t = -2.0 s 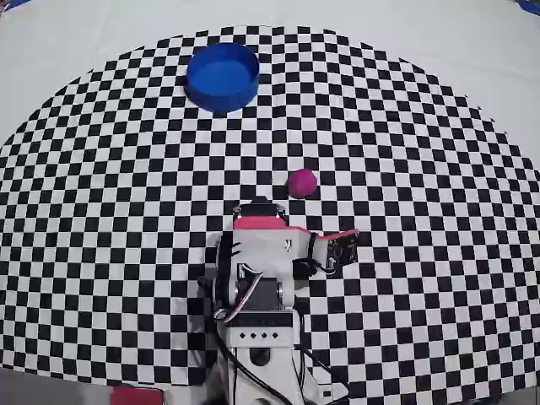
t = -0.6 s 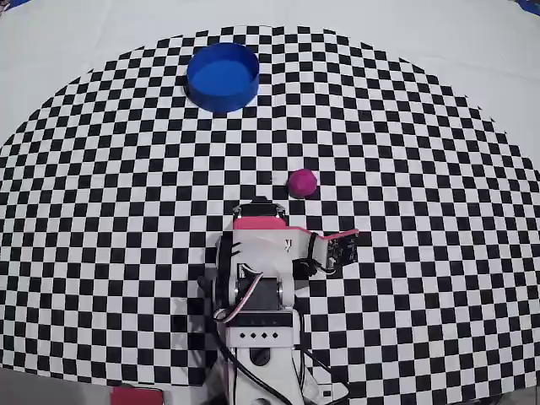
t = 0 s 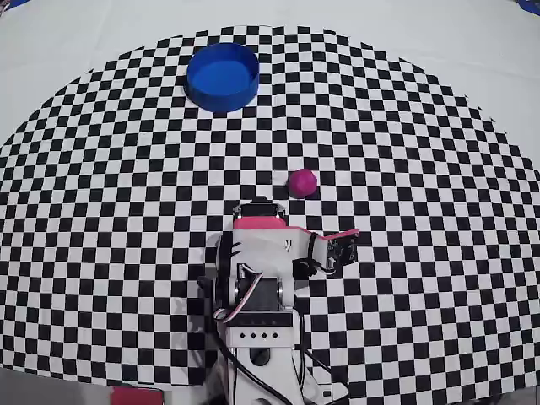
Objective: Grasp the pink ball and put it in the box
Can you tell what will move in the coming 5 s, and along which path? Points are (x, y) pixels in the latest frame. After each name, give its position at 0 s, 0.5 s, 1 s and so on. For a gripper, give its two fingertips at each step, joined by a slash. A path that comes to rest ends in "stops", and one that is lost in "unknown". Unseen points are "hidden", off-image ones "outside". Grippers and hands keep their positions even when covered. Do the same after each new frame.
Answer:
gripper: (266, 178)/(266, 178) (266, 178)/(266, 178) (266, 178)/(266, 178) (266, 178)/(266, 178) (266, 178)/(266, 178) (266, 178)/(266, 178) (268, 149)/(264, 138) (272, 129)/(245, 120) (274, 105)/(242, 104) (279, 102)/(246, 104) (279, 103)/(242, 104)

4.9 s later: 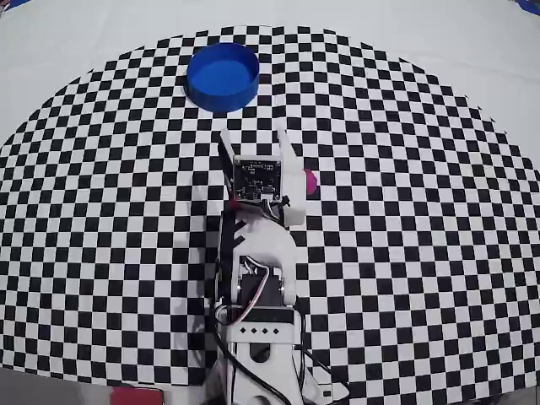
gripper: (279, 103)/(242, 104) (279, 103)/(242, 104) (301, 106)/(264, 105) (317, 109)/(281, 106) (331, 113)/(295, 108) (336, 115)/(300, 109) (338, 117)/(302, 110) (340, 121)/(305, 114) (341, 130)/(307, 123) (340, 135)/(307, 128) (338, 145)/(306, 138)

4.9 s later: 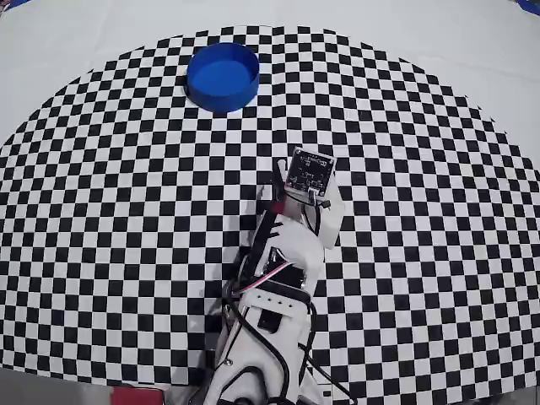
gripper: (339, 143)/(307, 136) (340, 155)/(309, 148) (340, 155)/(310, 148) (340, 155)/(310, 149) (342, 157)/(312, 150) (341, 159)/(312, 153) (334, 160)/(305, 154) (336, 153)/(307, 147) (341, 152)/(312, 146) stops

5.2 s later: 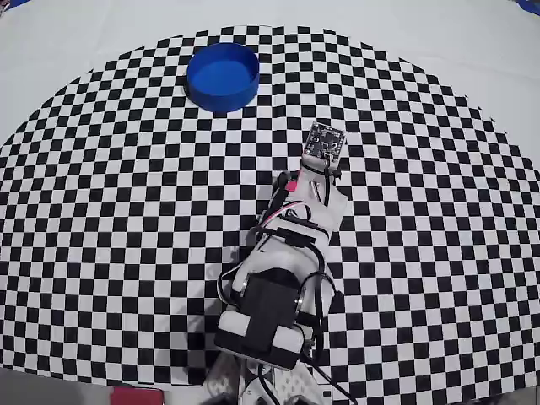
gripper: (341, 154)/(313, 147) (341, 157)/(313, 151) (342, 154)/(314, 148) (342, 151)/(314, 145) (342, 152)/(314, 145) (342, 153)/(314, 146) (342, 153)/(328, 149) (344, 145)/(330, 142) (347, 133)/(332, 130) (349, 124)/(334, 121) (345, 119)/(330, 116)

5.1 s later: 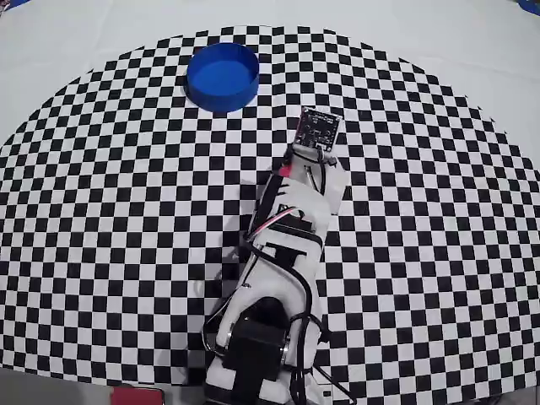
gripper: (340, 118)/(324, 115) (311, 113)/(296, 112) (282, 118)/(267, 118) (258, 117)/(243, 119) (241, 118)/(226, 121) (240, 118)/(225, 121) (238, 102)/(223, 105) (235, 86)/(221, 89) (238, 71)/(224, 73) (236, 62)/(222, 64) (235, 54)/(221, 57)

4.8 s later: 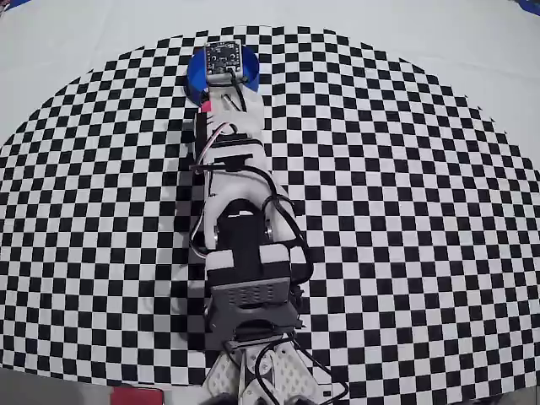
gripper: (235, 57)/(221, 60) (235, 49)/(221, 52) (234, 41)/(220, 44) (240, 34)/(227, 36) (239, 27)/(225, 29) (238, 22)/(224, 24) (241, 21)/(228, 23) stops

